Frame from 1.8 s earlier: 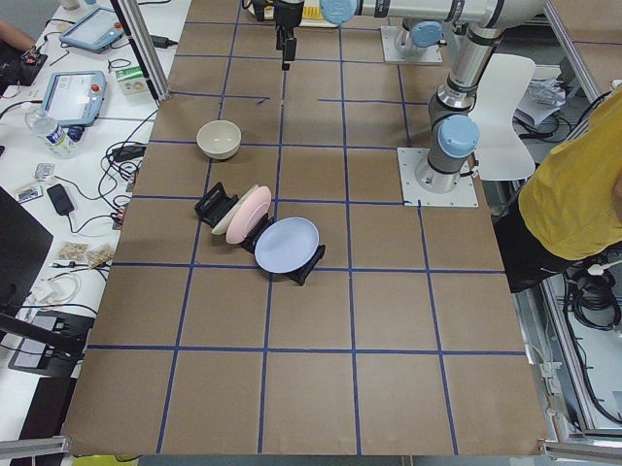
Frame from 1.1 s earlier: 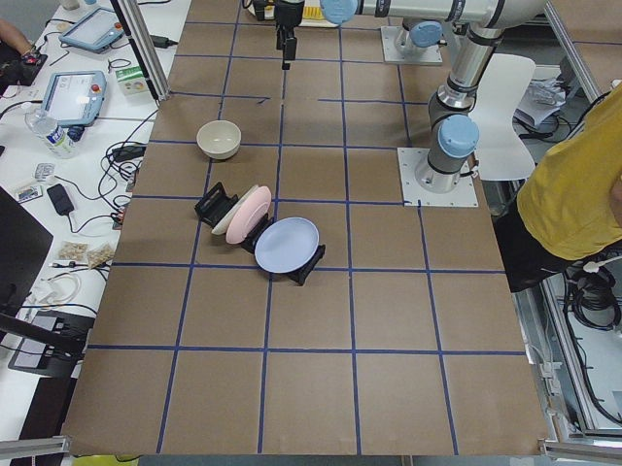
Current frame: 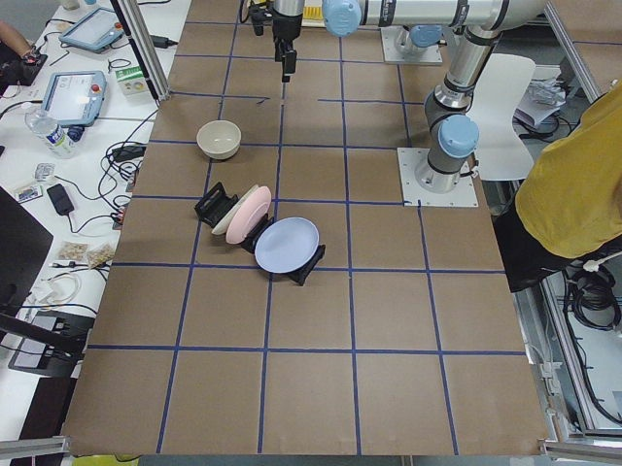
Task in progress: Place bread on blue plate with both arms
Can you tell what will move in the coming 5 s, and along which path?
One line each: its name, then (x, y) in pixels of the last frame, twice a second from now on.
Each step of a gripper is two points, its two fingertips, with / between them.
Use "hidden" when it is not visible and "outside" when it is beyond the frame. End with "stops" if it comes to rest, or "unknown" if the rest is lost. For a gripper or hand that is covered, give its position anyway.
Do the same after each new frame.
right gripper: (286, 83)/(289, 75) (287, 127)/(294, 118) (303, 179)/(311, 170) (316, 226)/(323, 218) (311, 255)/(319, 247) (312, 262)/(321, 253) (311, 263)/(320, 255) (311, 262)/(319, 255) (311, 260)/(318, 254) (311, 259)/(317, 253) (315, 242)/(321, 235)

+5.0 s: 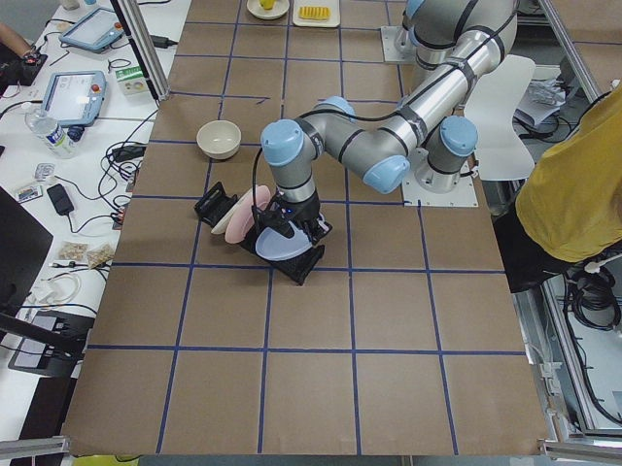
blue plate: (287, 240) (281, 193) (275, 147) (261, 121) (257, 103) (267, 98) (271, 96) stops
yellow ridged bread: (314, 13) (314, 13) (314, 13) (314, 13) (314, 13) (314, 13) hidden hidden hidden hidden (275, 63)
right gripper: (315, 242)/(321, 235) (307, 199)/(313, 193) (299, 158)/(304, 153) (281, 136)/(285, 132) (269, 117)/(272, 113) (265, 105)/(268, 101) (265, 98)/(269, 93) (265, 94)/(271, 88) (275, 78)/(280, 72) (287, 59)/(291, 52) (295, 46)/(298, 38)
left gripper: outside outside outside outside (310, 10)/(310, 4) (312, 16)/(312, 8) outside outside outside outside (271, 67)/(272, 60)

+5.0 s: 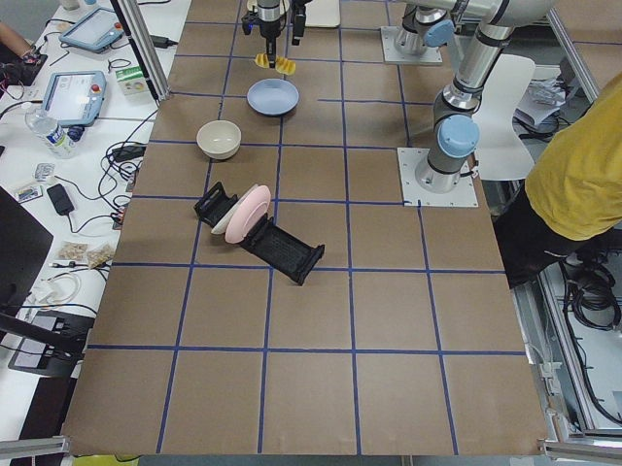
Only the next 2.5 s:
yellow ridged bread: (275, 63) (274, 76) (274, 88) (273, 94) stops
right gripper: (295, 46)/(298, 38) (292, 51)/(295, 43) (288, 56)/(292, 48) (285, 59)/(289, 52) (282, 62)/(286, 54) (279, 64)/(283, 56)
left gripper: (271, 67)/(272, 60) (269, 79)/(270, 72) (267, 90)/(267, 84) (263, 79)/(264, 73) (259, 45)/(260, 39) (255, 12)/(257, 6)

